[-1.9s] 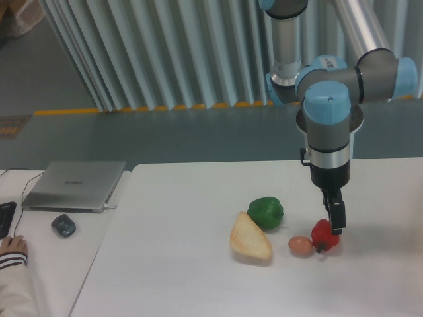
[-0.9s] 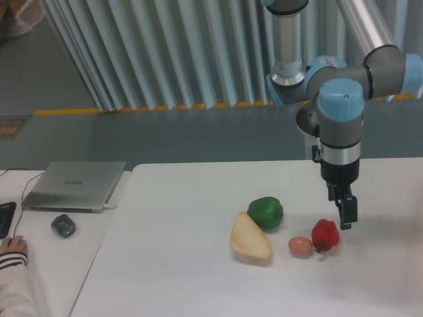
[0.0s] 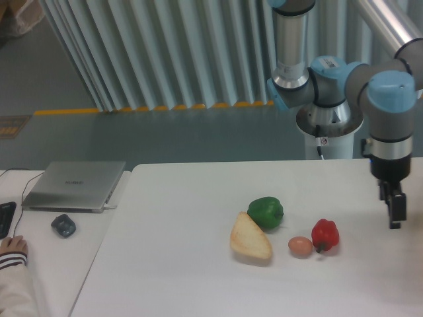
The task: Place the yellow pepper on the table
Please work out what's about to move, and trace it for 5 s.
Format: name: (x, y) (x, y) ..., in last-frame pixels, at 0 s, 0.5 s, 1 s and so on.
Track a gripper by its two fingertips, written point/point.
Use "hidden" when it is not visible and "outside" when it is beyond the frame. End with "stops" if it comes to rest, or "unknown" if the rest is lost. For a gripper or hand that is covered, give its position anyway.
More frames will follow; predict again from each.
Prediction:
gripper: (394, 228)/(383, 201) outside outside outside outside outside outside outside outside stops

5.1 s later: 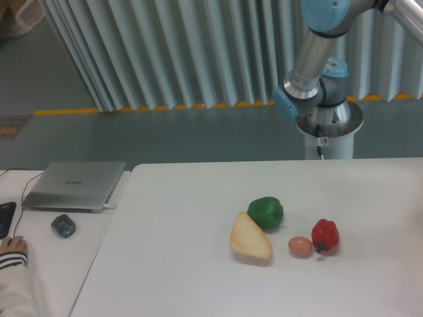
yellow bell pepper: hidden hidden hidden hidden (422, 183) (383, 189) (356, 207) (351, 225) (352, 236) (357, 244) (367, 253)
gripper: outside outside outside outside outside (392, 199)/(387, 183) (367, 216)/(358, 201) (367, 229)/(357, 215) (362, 244)/(352, 229) (373, 248)/(359, 227) (385, 248)/(365, 221)

